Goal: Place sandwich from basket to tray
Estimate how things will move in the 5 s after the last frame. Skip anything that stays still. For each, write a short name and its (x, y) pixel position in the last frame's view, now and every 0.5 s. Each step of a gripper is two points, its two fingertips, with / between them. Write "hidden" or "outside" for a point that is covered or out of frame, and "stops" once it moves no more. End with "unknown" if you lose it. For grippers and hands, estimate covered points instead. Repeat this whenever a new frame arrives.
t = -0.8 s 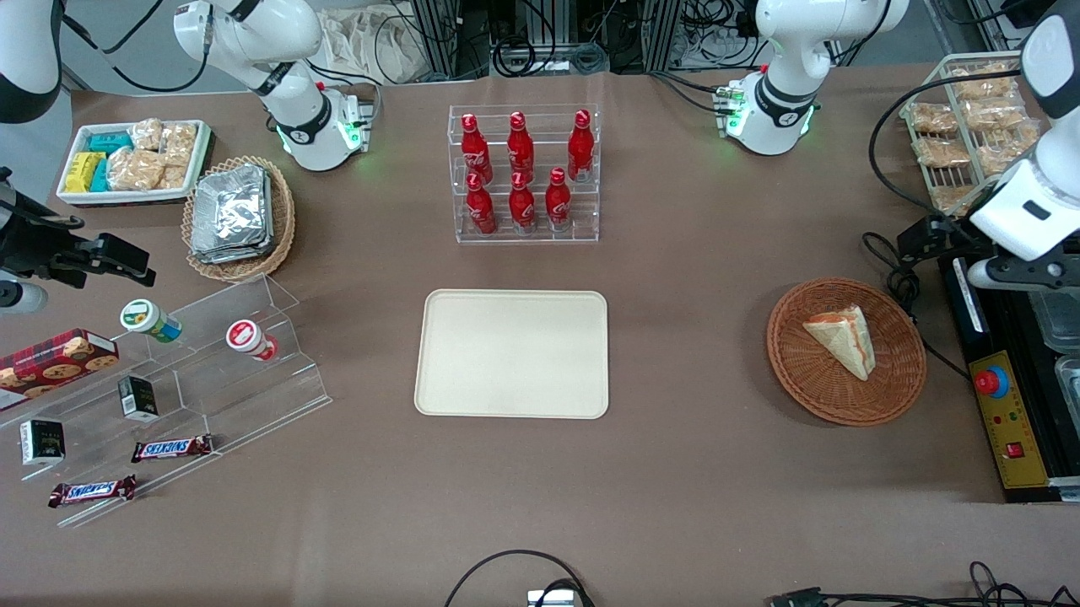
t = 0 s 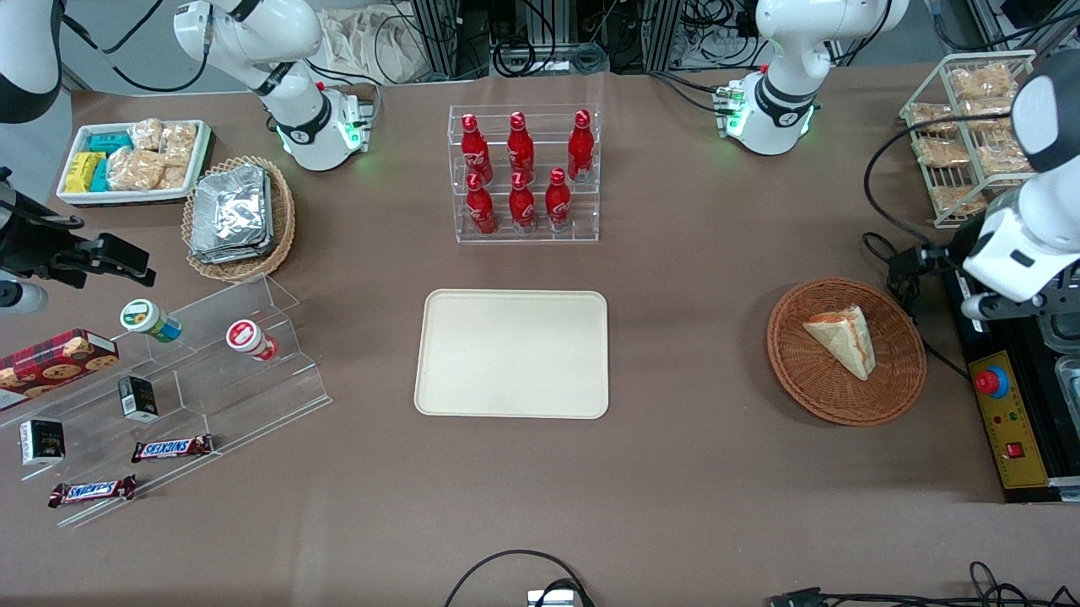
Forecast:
triangular sandwich: (844, 339) (844, 339) (844, 339) (844, 339) (846, 339) (841, 331) (755, 326) (672, 335) (627, 347) (582, 360) (574, 363)
gripper: (895, 275)/(957, 269) (859, 320)/(902, 297) (838, 333)/(873, 307) (837, 339)/(866, 308) (833, 331)/(848, 315) (851, 318)/(862, 310) (759, 298)/(771, 295) (642, 316)/(653, 315) (577, 339)/(587, 338) (567, 344)/(591, 342) (581, 354)/(629, 344)

